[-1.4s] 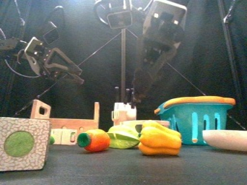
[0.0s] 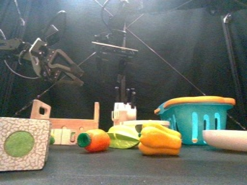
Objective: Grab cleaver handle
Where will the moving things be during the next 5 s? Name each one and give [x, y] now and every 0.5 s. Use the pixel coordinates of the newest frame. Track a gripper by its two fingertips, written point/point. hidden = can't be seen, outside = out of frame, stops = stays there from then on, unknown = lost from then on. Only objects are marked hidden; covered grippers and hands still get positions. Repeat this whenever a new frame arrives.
black-handled toy cleaver: [117, 105] [117, 105] [117, 105] [115, 105] [113, 104] [112, 104] [112, 103] [112, 102] [110, 100] [113, 96] [115, 92]
white knife block: [124, 119] [124, 119] [125, 119] [122, 119] [120, 119] [118, 119] [117, 119] stops
robot's right gripper: [100, 77]/[117, 77] [103, 87]/[122, 87] [102, 89]/[120, 90] [103, 88]/[120, 89] [107, 88]/[118, 89] [108, 86]/[118, 86] [106, 85]/[116, 85] [107, 85]/[117, 86] [105, 81]/[115, 83] [110, 80]/[119, 82] [107, 72]/[116, 73]

